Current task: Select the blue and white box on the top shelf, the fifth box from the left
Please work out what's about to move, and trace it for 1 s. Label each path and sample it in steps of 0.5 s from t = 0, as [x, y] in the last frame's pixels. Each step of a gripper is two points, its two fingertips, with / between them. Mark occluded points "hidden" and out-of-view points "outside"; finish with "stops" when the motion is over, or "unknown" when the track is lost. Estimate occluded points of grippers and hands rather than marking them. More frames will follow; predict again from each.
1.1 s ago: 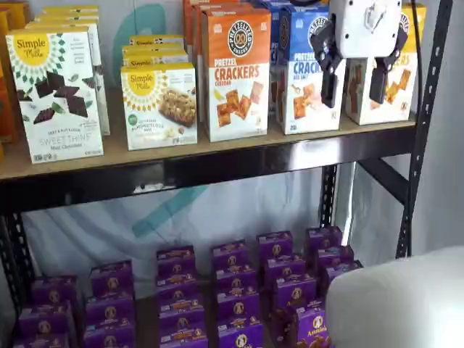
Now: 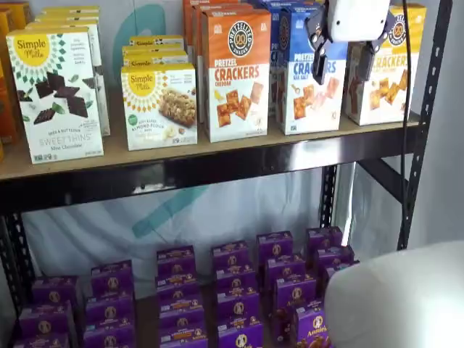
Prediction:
robot gripper: [319, 84]/[365, 80] [315, 63]/[360, 60] [312, 57]/[355, 53]

